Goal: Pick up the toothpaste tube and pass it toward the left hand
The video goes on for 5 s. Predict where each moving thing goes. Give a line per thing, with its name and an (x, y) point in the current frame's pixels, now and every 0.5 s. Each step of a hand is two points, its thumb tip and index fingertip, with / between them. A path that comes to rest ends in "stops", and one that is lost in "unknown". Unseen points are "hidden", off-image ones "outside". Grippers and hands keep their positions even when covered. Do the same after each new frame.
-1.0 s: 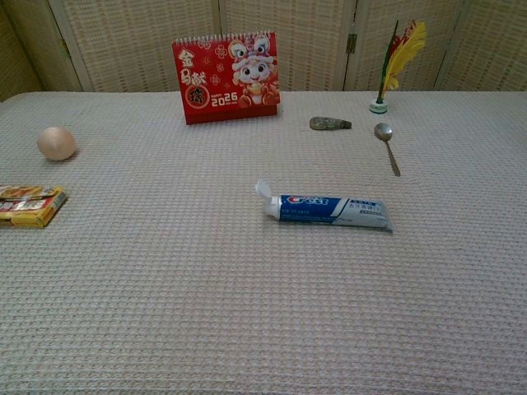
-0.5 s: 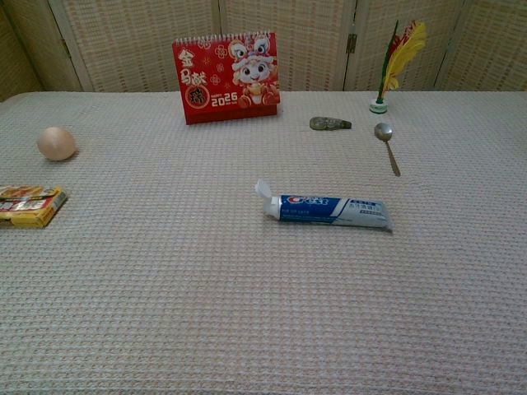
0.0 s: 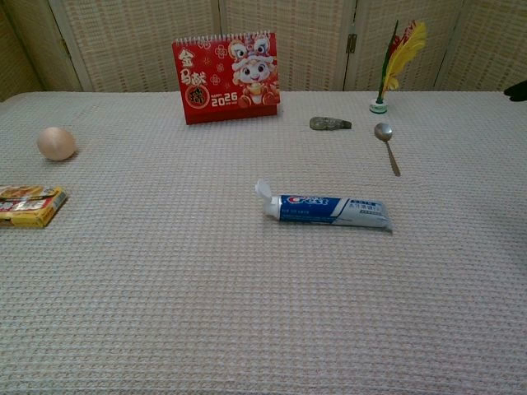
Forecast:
blue and white toothpaste tube: (326, 211) (326, 211) (326, 211) (326, 211) (324, 210) (317, 202) (288, 147) (251, 137) (216, 159) (203, 162) (204, 156)
right robot hand: (525, 181)/(504, 92) (403, 213)/(355, 137) (353, 224)/(314, 171) (326, 228)/(298, 193) (319, 220)/(300, 198) (311, 209)/(291, 190) (285, 153)/(259, 135) (248, 143)/(219, 125) (211, 166)/(184, 149) (200, 169)/(173, 151) (200, 163)/(174, 145)
left robot hand: outside outside outside outside outside outside (13, 159)/(62, 60) (59, 144)/(107, 48) (106, 130)/(145, 36) (137, 134)/(171, 43) (132, 136)/(162, 54)

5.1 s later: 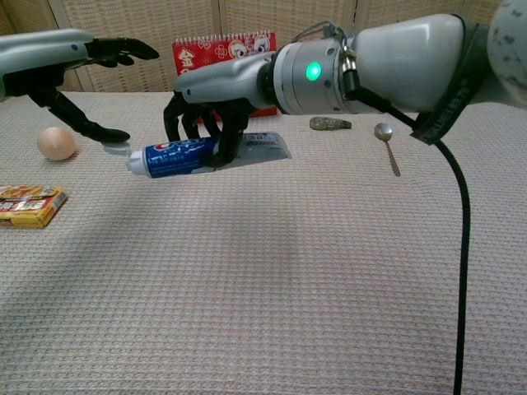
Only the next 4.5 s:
blue and white toothpaste tube: (205, 155) (204, 143) (206, 142) (160, 140) (126, 130) (114, 124) (112, 123) (130, 130) (198, 168) (255, 202)
right robot hand: (201, 162)/(175, 144) (202, 149)/(176, 130) (205, 147)/(182, 126) (160, 145)/(144, 116) (126, 135)/(115, 104) (112, 129)/(104, 97) (108, 126)/(101, 95) (123, 131)/(114, 103) (190, 169)/(174, 147) (253, 202)/(230, 189)
left robot hand: (129, 137)/(159, 56) (116, 145)/(144, 58) (125, 66)/(134, 27) (107, 19)/(140, 5) (111, 10)/(154, 0) (111, 6)/(155, 0) (109, 3)/(154, 0) (103, 5)/(147, 0) (83, 1)/(123, 1) (76, 8)/(114, 4)

